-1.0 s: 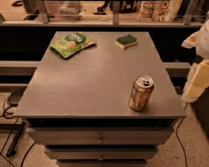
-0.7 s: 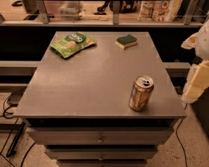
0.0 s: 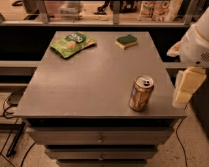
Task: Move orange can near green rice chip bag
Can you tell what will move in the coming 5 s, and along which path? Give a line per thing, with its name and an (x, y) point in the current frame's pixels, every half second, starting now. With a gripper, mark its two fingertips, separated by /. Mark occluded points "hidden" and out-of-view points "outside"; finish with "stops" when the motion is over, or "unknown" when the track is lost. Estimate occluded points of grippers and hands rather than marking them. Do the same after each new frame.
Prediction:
orange can: (141, 93) (141, 93) (141, 93) (141, 94) (140, 94) (141, 91) (142, 82) (142, 71) (140, 67) (126, 60) (116, 49)
robot gripper: (177, 106)/(168, 54) (168, 112)/(157, 63) (164, 112)/(155, 64) (155, 112)/(148, 70) (147, 111)/(142, 76) (140, 106)/(137, 77) (138, 90)/(137, 68) (137, 79)/(137, 57) (135, 75)/(136, 54) (121, 66)/(125, 46) (110, 54)/(115, 37)

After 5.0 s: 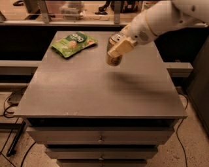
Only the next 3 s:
orange can: (116, 49) (108, 41) (108, 37) (102, 38) (97, 40) (96, 41) (94, 43)
robot gripper: (110, 54)/(115, 37) (103, 45)/(108, 29) (102, 41)/(108, 25) (96, 42)/(102, 27) (91, 43)/(96, 29) (90, 44)/(95, 30) (88, 44)/(93, 32)

